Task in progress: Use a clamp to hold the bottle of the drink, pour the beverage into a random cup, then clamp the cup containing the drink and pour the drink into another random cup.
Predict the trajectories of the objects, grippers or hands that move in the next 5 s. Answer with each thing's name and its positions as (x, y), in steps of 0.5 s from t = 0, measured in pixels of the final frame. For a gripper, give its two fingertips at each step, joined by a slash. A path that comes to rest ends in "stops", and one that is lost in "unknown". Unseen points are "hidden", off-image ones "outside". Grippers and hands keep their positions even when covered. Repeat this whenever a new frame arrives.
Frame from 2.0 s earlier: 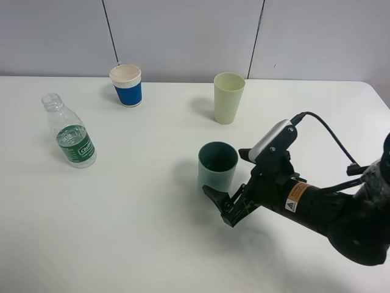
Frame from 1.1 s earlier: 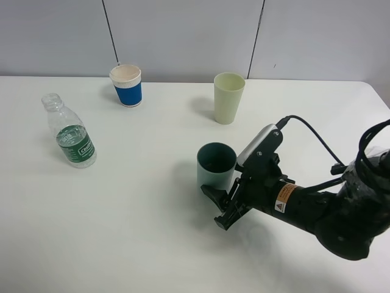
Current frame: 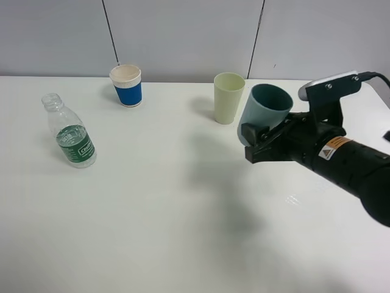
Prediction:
teal cup: (264, 115) (287, 102) (298, 80) (294, 68) (278, 61) (263, 55) (257, 50) (259, 46) (259, 44) stops
black robot gripper: (243, 127)/(271, 114) (268, 107)/(295, 99) (283, 80)/(309, 76) (281, 69)/(304, 63) (268, 68)/(289, 55) (255, 67)/(273, 47) (253, 66)/(265, 40) (259, 64)/(264, 34) (262, 62)/(263, 30) (264, 60)/(262, 28) (265, 60)/(262, 26)

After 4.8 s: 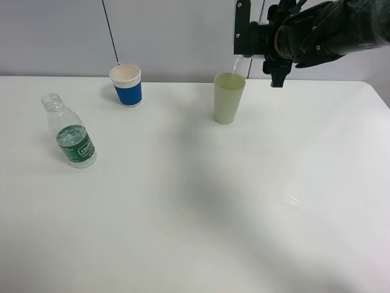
teal cup: (260, 42) (260, 41) (260, 41) (260, 41) (260, 42) (259, 44) (258, 47) (257, 46) (234, 29) (197, 17) (175, 39)
black robot gripper: (264, 60)/(262, 26) (266, 59)/(261, 26) (265, 59)/(260, 26) (266, 59)/(259, 25) (268, 59)/(256, 23) (270, 58)/(253, 24) (272, 56)/(249, 25) (270, 56)/(248, 25) (236, 46)/(238, 20) (187, 37)/(210, 17) (159, 58)/(184, 40)

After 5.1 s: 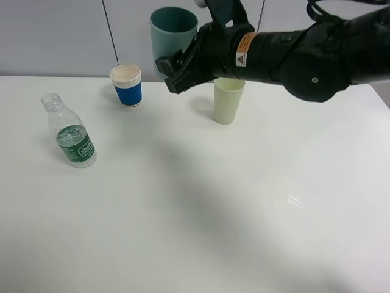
teal cup: (174, 44) (170, 86) (167, 120) (168, 130) stops
black robot gripper: (157, 62)/(182, 44) (155, 102)/(178, 83) (155, 135)/(176, 116) (157, 144)/(177, 125) (158, 141)/(179, 121) (169, 107)/(193, 88) (230, 47)/(250, 33) outside outside outside outside

